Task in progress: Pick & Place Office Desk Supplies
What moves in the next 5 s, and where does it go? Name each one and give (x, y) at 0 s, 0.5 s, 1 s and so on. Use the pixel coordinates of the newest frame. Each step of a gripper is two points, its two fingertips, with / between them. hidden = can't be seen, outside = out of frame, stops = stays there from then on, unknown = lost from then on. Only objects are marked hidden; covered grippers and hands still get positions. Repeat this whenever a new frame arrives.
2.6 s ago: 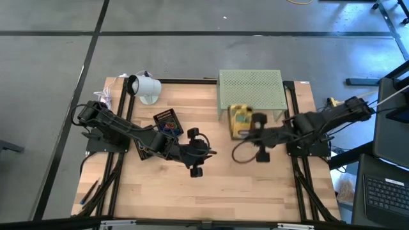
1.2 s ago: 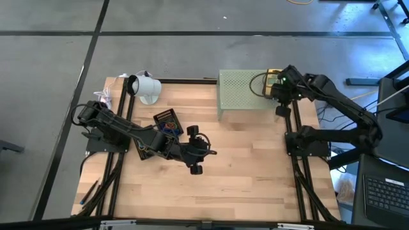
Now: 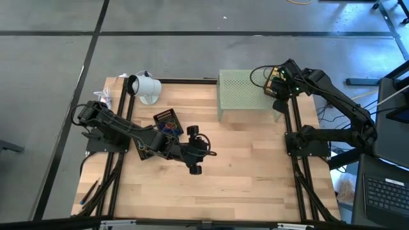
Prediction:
black basket with red and blue cables: (168, 124) (168, 124) (168, 124) (168, 124) (168, 124) (168, 124) (168, 124) (171, 124) (190, 108) (209, 95) (219, 91)
robot's left gripper: (210, 145)/(211, 151) (210, 145)/(211, 151) (203, 139)/(205, 145) (178, 138)/(182, 146) (175, 137)/(179, 145) (173, 133)/(177, 140) (173, 131)/(175, 137) (173, 143)/(174, 143) (188, 129)/(188, 130) (218, 104)/(218, 104) (226, 100)/(226, 100)
robot's right gripper: (274, 97)/(275, 95) (276, 97)/(279, 90) (265, 103)/(267, 97) (253, 107)/(254, 100) (249, 117)/(249, 109) (248, 126)/(247, 118) (249, 131)/(247, 123) (248, 128)/(248, 120) (249, 135)/(248, 127) (252, 146)/(251, 140) (252, 147)/(252, 141)

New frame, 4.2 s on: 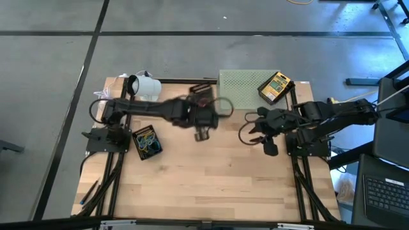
black basket with red and blue cables: (203, 98) (213, 94) (223, 90) (230, 86) (233, 87) (234, 88) (234, 88) (236, 86) (239, 85) (242, 84) (246, 87)
robot's left gripper: (203, 118)/(203, 118) (223, 102)/(223, 102) (229, 100)/(229, 100) (229, 101)/(230, 102) (229, 99)/(230, 102) (215, 100)/(216, 104) (196, 110)/(197, 114) (193, 115)/(194, 117) (191, 115)/(191, 117) stops
robot's right gripper: (250, 141)/(249, 134) (252, 147)/(251, 141) (253, 147)/(252, 141) (253, 146)/(253, 140) (253, 146)/(253, 140) (248, 128)/(249, 120) (238, 113)/(239, 100) (235, 106)/(236, 97) (236, 101)/(236, 101) (241, 100)/(241, 99) (247, 103)/(247, 103)

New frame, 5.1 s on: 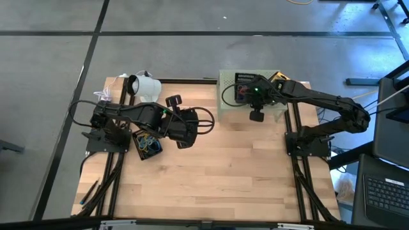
robot's right gripper: (248, 104)/(248, 103) (247, 104)/(249, 97) (262, 102)/(266, 94) (267, 99)/(271, 92) (266, 102)/(271, 95) (268, 99)/(269, 98) (276, 101)/(276, 101) (278, 101)/(278, 101) (279, 101)/(280, 99) (279, 101)/(280, 99) (278, 99)/(280, 93)

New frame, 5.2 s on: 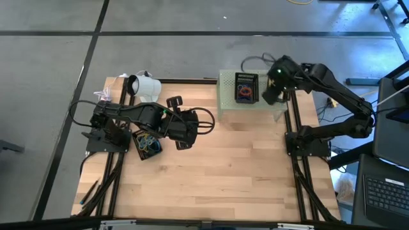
black basket with red and blue cables: (246, 88) (246, 88) (246, 88) (246, 88) (249, 88) (252, 87) (255, 87) stops
robot's left gripper: (191, 119)/(191, 121) (191, 119)/(191, 121) (191, 119)/(191, 121) (191, 120)/(191, 122) (190, 120)/(191, 122) (190, 121)/(191, 123) (190, 121)/(191, 123) (190, 121)/(191, 123) (190, 126)/(191, 129) (181, 147)/(182, 153) (150, 154)/(153, 160)
robot's right gripper: (269, 89)/(274, 84) (255, 88)/(260, 84) (247, 101)/(249, 96) (246, 105)/(246, 99) (246, 101)/(246, 99) (252, 102)/(252, 102) (256, 102)/(256, 101) (257, 100)/(257, 96) (258, 100)/(259, 96) (252, 106)/(253, 102) (249, 105)/(250, 101)

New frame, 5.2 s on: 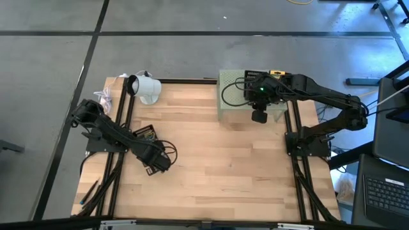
black basket with yellow and blue cables: (147, 142) (148, 142) (168, 133) (189, 124) (200, 128) stops
robot's left gripper: (146, 153)/(148, 158) (150, 159)/(151, 160) (170, 150)/(170, 150) (192, 140)/(192, 140) (200, 144)/(200, 144) (200, 143)/(200, 145) (195, 138)/(196, 142) (171, 128)/(173, 132) (169, 123)/(172, 127) (171, 117)/(174, 121) (171, 117)/(174, 121)
robot's right gripper: (249, 105)/(249, 101) (249, 105)/(249, 101) (248, 105)/(249, 100) (248, 105)/(249, 101) (249, 106)/(249, 101) (248, 107)/(249, 103) (246, 108)/(247, 103) (224, 127)/(224, 123) (210, 147)/(208, 140) (206, 148)/(205, 140) (203, 148)/(203, 142)

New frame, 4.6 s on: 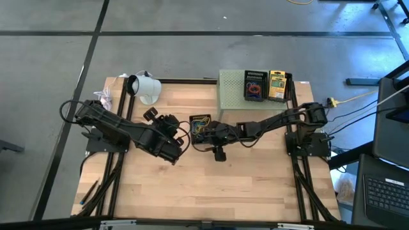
black basket with yellow and blue cables: (201, 129) (201, 129) (203, 129) (206, 128) (217, 105) (227, 93) (232, 91) (234, 88) stops
robot's right gripper: (205, 149)/(204, 140) (203, 147)/(203, 142) (205, 144)/(205, 142) (207, 143)/(207, 143) (215, 125)/(215, 125) (229, 105)/(229, 105) (232, 106)/(232, 106) (233, 104)/(233, 102) (233, 101)/(234, 94) (241, 99)/(243, 92) (256, 108)/(257, 102)

